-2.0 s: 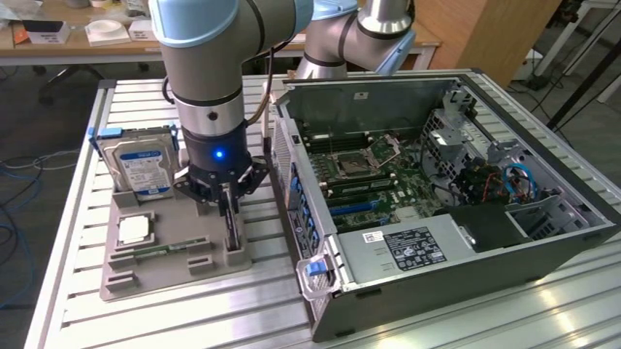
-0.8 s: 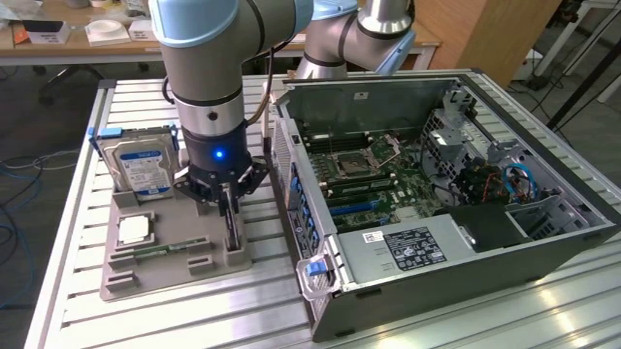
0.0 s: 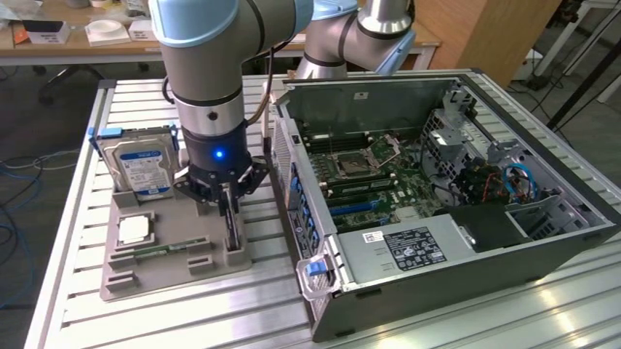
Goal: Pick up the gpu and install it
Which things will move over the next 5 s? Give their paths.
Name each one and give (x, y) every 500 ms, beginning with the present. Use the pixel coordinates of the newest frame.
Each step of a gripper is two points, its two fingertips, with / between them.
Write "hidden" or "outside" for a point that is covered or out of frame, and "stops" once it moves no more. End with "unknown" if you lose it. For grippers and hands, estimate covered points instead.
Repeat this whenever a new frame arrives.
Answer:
graphics card: (230, 215) (230, 213) (229, 210) (229, 207) (228, 201) (227, 193) (226, 183) (224, 171) (223, 159) (222, 145) (221, 132)
gripper: (234, 211)/(224, 213) (234, 210)/(224, 212) (234, 206)/(223, 208) (233, 203)/(223, 205) (233, 198)/(222, 200) (232, 188)/(221, 190) (231, 178)/(219, 180) (230, 167)/(218, 169) (229, 155)/(216, 157) (227, 143)/(214, 144) (226, 129)/(213, 130)

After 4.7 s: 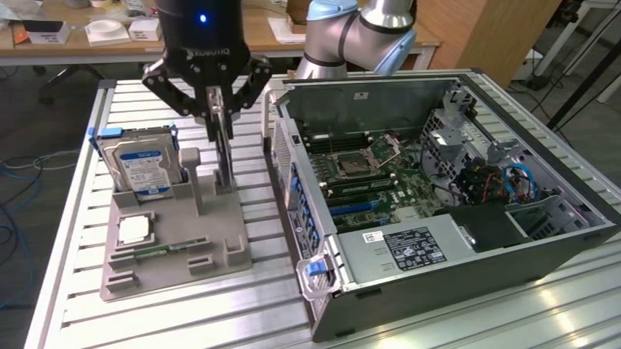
graphics card: (221, 140) (220, 128) (219, 116) (218, 104) (226, 103) (233, 103) (241, 102) (252, 101) (263, 100) (274, 98) (286, 98)
gripper: (227, 137)/(214, 139) (226, 123)/(212, 124) (224, 107)/(210, 109) (224, 102)/(209, 104) (225, 102)/(211, 104) (234, 101)/(220, 103) (246, 101)/(232, 102) (256, 100)/(242, 101) (267, 98)/(253, 100) (276, 97)/(263, 99) (289, 96)/(276, 97)

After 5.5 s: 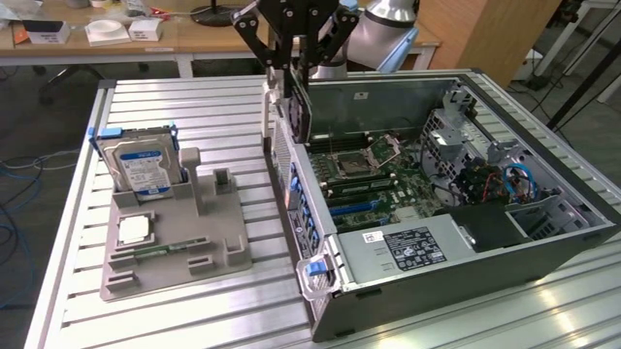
graphics card: (298, 97) (304, 96) (311, 96) (317, 95) (321, 94) (325, 94) (329, 93) (334, 93) (338, 92) (343, 91) (347, 91)
gripper: (299, 94)/(286, 96) (311, 92)/(298, 93) (315, 91)/(303, 92) (318, 91)/(305, 92) (322, 90)/(310, 91) (328, 89)/(316, 91) (332, 88)/(321, 90) (336, 88)/(325, 89) (340, 87)/(329, 88) (344, 86)/(333, 88) (349, 86)/(338, 87)

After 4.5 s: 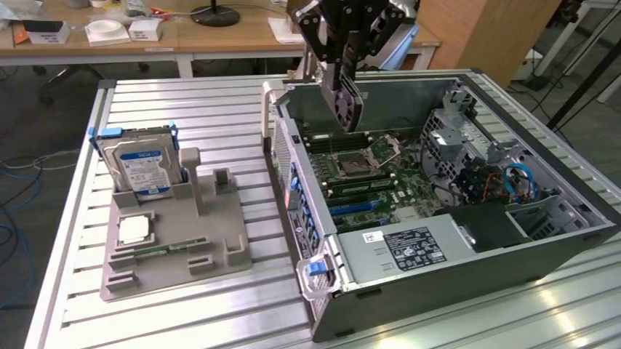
graphics card: (343, 91) (347, 91) (350, 91) (352, 90) (354, 90) (357, 90) (361, 90) (364, 89) (368, 89) (374, 88) (383, 87)
gripper: (344, 86)/(333, 88) (349, 86)/(338, 87) (352, 85)/(342, 87) (356, 85)/(345, 86) (357, 85)/(346, 86) (358, 84)/(347, 86) (365, 83)/(355, 85) (368, 83)/(357, 85) (370, 83)/(359, 84) (380, 82)/(369, 83) (389, 81)/(379, 82)

